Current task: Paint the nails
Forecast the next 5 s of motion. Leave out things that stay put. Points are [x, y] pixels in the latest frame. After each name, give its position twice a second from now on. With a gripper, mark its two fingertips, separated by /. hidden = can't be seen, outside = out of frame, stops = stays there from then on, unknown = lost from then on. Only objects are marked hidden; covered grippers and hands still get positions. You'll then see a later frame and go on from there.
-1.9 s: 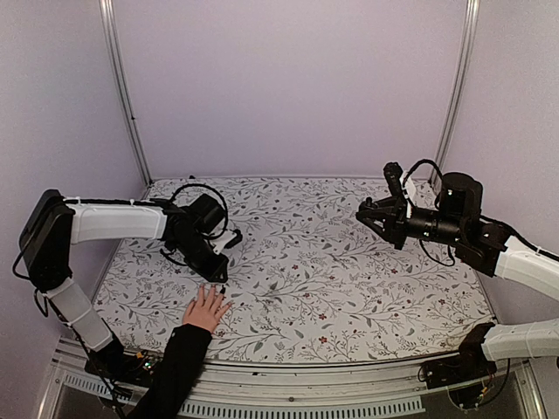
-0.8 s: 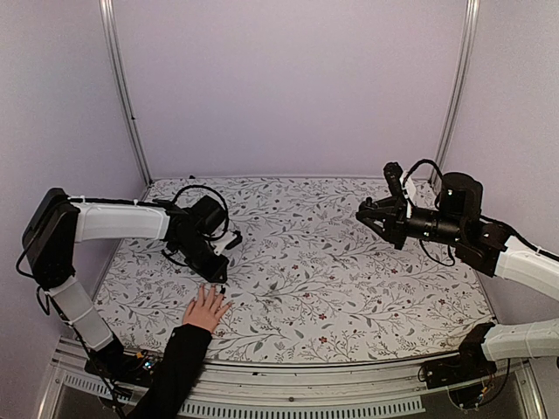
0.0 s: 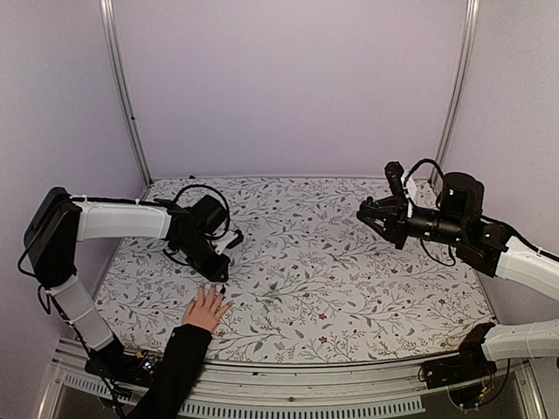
white nail polish brush cap: [224, 277] [225, 272] [224, 271] [223, 274] [224, 277] [224, 278] [225, 277] [225, 270] [225, 250] [227, 188] [240, 189]
black nail polish bottle: [368, 208] [368, 208] [369, 207] [369, 207] [369, 207] [369, 207] [369, 207] [369, 206] [372, 205] [379, 202] [373, 209]
robot's left gripper: [222, 277]/[225, 280] [224, 273]/[227, 275] [223, 272]/[226, 274] [222, 275]/[226, 277] [223, 278]/[226, 280] [223, 279]/[226, 282] [224, 277]/[228, 280] [224, 276]/[227, 278] [223, 251]/[227, 253] [225, 187]/[229, 189] [237, 189]/[240, 192]

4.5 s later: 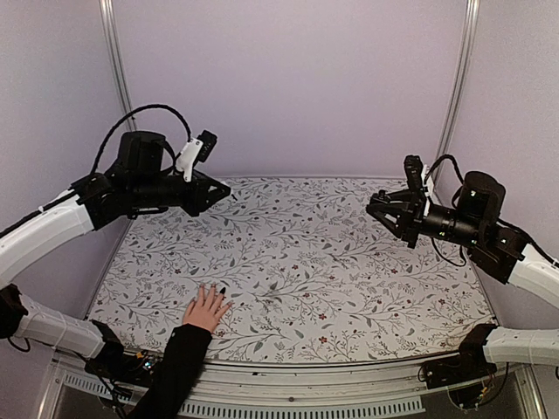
white nail polish brush cap: [226, 189] [238, 188] [276, 207] [302, 216] [308, 225] [308, 225] [307, 223] [307, 213] [307, 215] [307, 217] [308, 222]
black nail polish bottle: [379, 202] [375, 208] [352, 228] [327, 238] [324, 243] stops
robot's left gripper: [226, 190]/[229, 192] [235, 188]/[238, 191] [276, 205]/[277, 210] [300, 214]/[303, 219] [309, 225]/[311, 231] [308, 226]/[311, 231] [307, 225]/[310, 230] [307, 213]/[309, 219] [308, 215]/[310, 220] [307, 216]/[309, 222] [308, 222]/[310, 228]
robot's right gripper: [369, 207]/[372, 201] [364, 215]/[366, 208] [343, 236]/[345, 227] [319, 245]/[321, 237] [316, 250]/[318, 241] stops

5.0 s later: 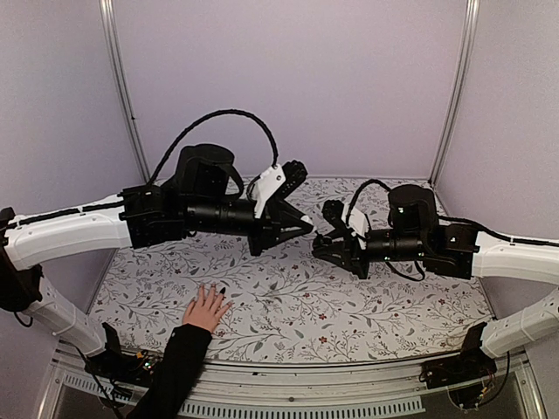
white nail polish brush cap: [308, 222] [310, 227] [313, 233] [319, 242] [317, 258] [315, 266] [320, 229] [321, 217] [323, 220] [325, 241] [324, 262]
black nail polish bottle: [322, 245] [322, 248] [322, 250] [325, 255] [322, 273] [318, 282] [320, 245] [319, 232] [321, 235] [323, 258] [323, 278]
robot's left gripper: [308, 222]/[310, 228] [310, 228]/[312, 233] [312, 232]/[314, 238] [318, 242]/[320, 247] [318, 257]/[318, 265] [322, 255]/[319, 281] [293, 230]/[300, 254] [315, 205]/[323, 215] [323, 207]/[326, 211] [330, 233]/[330, 239] [332, 255]/[329, 262]
robot's right gripper: [314, 253]/[316, 244] [313, 255]/[316, 246] [313, 257]/[316, 248] [315, 263]/[318, 254] [314, 281]/[314, 272] [311, 294]/[308, 284] [310, 252]/[311, 242] [309, 238]/[313, 230] [310, 237]/[314, 229] [313, 267]/[312, 256] [315, 289]/[311, 278]

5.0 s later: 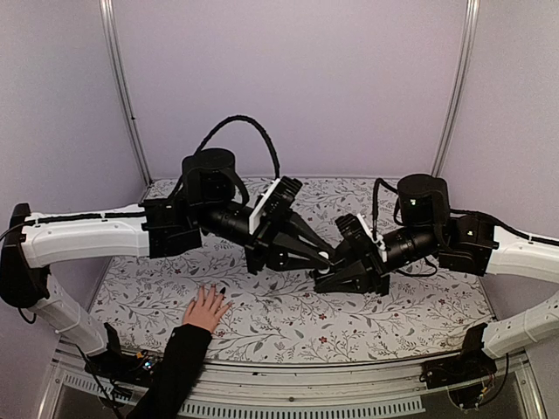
white nail polish brush cap: [324, 263] [317, 219] [314, 204] [314, 205] [326, 231] [326, 252] [327, 207] [322, 194] [317, 196] [319, 202] [324, 220]
black nail polish bottle: [323, 279] [317, 236] [315, 221] [315, 222] [324, 249] [324, 269] [325, 225] [322, 211] [318, 212] [318, 217] [320, 237]
robot's left gripper: [332, 254]/[328, 262] [308, 224]/[308, 244] [307, 197]/[314, 209] [317, 204]/[319, 208] [331, 224]/[329, 230] [331, 249]/[325, 258] [305, 224]/[303, 243] [301, 188]/[308, 204] [315, 190]/[322, 201] [321, 194]/[323, 198] [330, 211]/[330, 217]
robot's right gripper: [315, 289]/[311, 277] [306, 241]/[307, 230] [306, 224]/[310, 216] [305, 227]/[309, 218] [314, 252]/[314, 241] [316, 281]/[312, 270] [312, 235]/[312, 223] [311, 213]/[316, 204] [309, 217]/[314, 209] [306, 224]/[311, 215] [306, 245]/[307, 234]

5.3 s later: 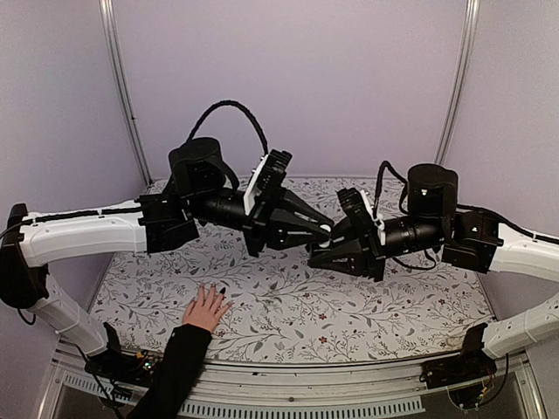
white nail polish brush cap: [325, 236] [324, 232] [323, 214] [322, 196] [323, 196] [325, 218] [324, 237] [322, 229] [324, 197] [323, 190] [322, 185]
black nail polish bottle: [320, 252] [320, 249] [320, 231] [319, 213] [320, 212] [322, 234] [321, 254] [319, 247] [323, 214] [323, 206] [324, 201]
robot's left gripper: [331, 227]/[329, 233] [331, 232]/[326, 244] [308, 210]/[308, 230] [311, 184]/[319, 199] [328, 186]/[330, 189] [332, 198]/[333, 203] [336, 235]/[332, 241] [325, 223]/[317, 241] [307, 189]/[310, 208] [315, 176]/[324, 186] [323, 184]/[325, 188]
robot's right gripper: [309, 262]/[307, 251] [310, 273]/[307, 262] [306, 235]/[307, 224] [307, 214]/[312, 206] [308, 216]/[313, 209] [310, 231]/[313, 222] [314, 271]/[310, 259] [312, 266]/[308, 254] [313, 206]/[317, 197] stops

